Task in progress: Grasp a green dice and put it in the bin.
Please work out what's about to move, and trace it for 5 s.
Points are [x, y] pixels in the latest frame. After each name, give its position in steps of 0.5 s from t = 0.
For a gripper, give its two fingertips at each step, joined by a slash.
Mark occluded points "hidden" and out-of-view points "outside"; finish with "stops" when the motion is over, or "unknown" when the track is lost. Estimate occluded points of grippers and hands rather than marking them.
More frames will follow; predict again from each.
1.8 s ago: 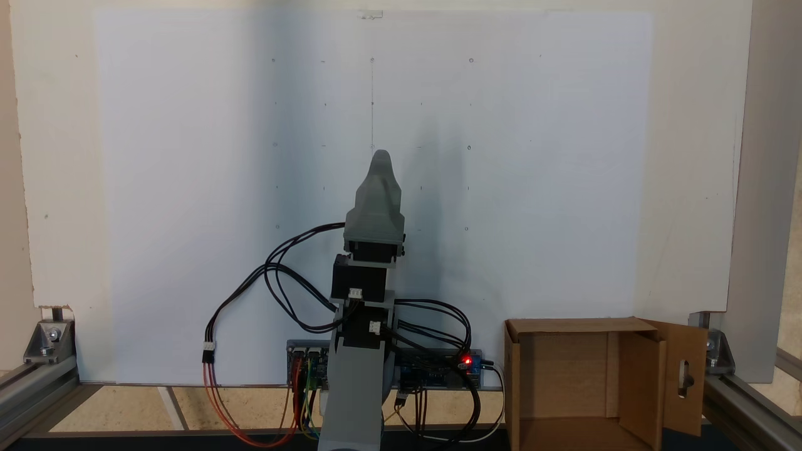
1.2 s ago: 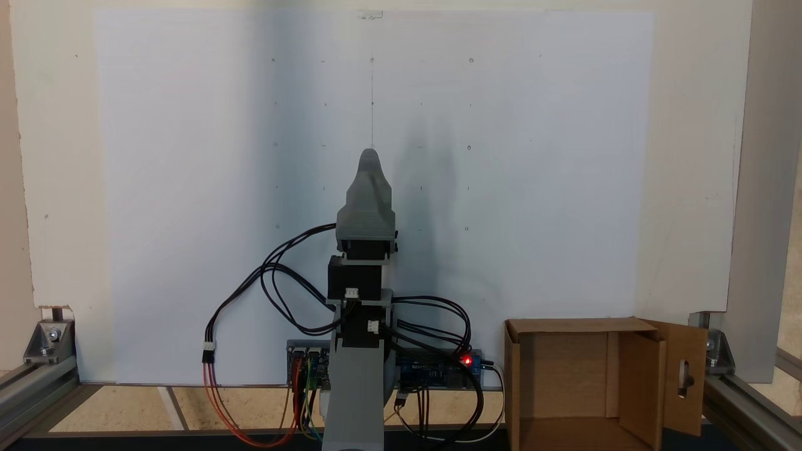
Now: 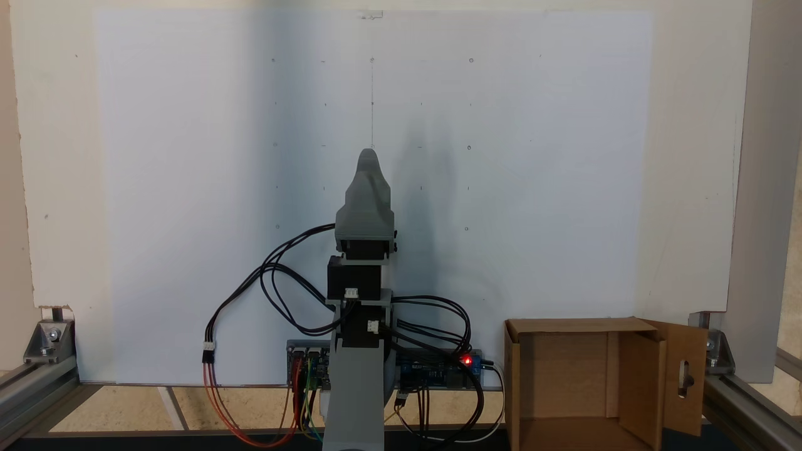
grey robot gripper: [367, 149]/[368, 154] [367, 149]/[368, 154] [367, 149]/[368, 154] [367, 116]/[368, 145] [366, 144]/[367, 180] [365, 172]/[366, 214] [363, 199]/[365, 248] [364, 200]/[365, 251] stops

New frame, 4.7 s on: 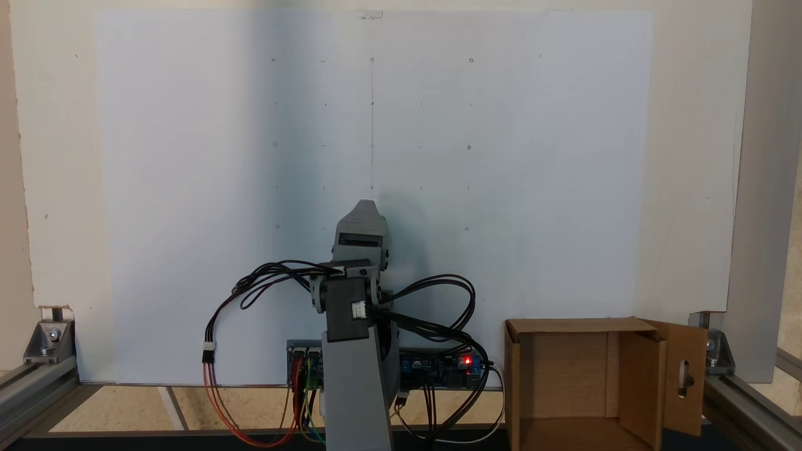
green dice: hidden hidden hidden hidden hidden hidden hidden hidden [410, 217] [549, 282] [599, 386]
grey robot gripper: [366, 200]/[366, 256] [366, 199]/[366, 255] [367, 199]/[367, 255] [367, 198]/[367, 253] [367, 198]/[367, 251] [369, 202]/[368, 249] [371, 207]/[368, 247] [363, 199]/[361, 238] [407, 194]/[398, 235] [574, 268]/[539, 295] [629, 391]/[581, 387]

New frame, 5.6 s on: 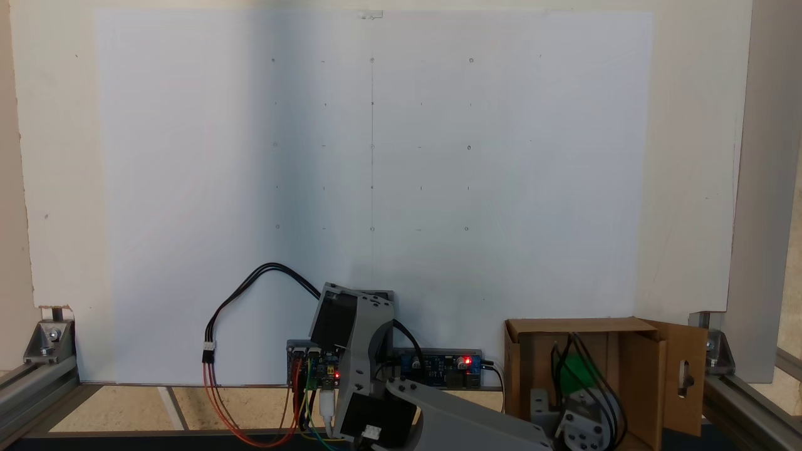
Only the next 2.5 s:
green dice: [576, 375] [580, 395] stops
grey robot gripper: [614, 396]/[541, 392] [716, 296]/[642, 283] [475, 140]/[451, 154] [352, 112]/[355, 136] [371, 130]/[372, 149] [382, 147]/[383, 155]

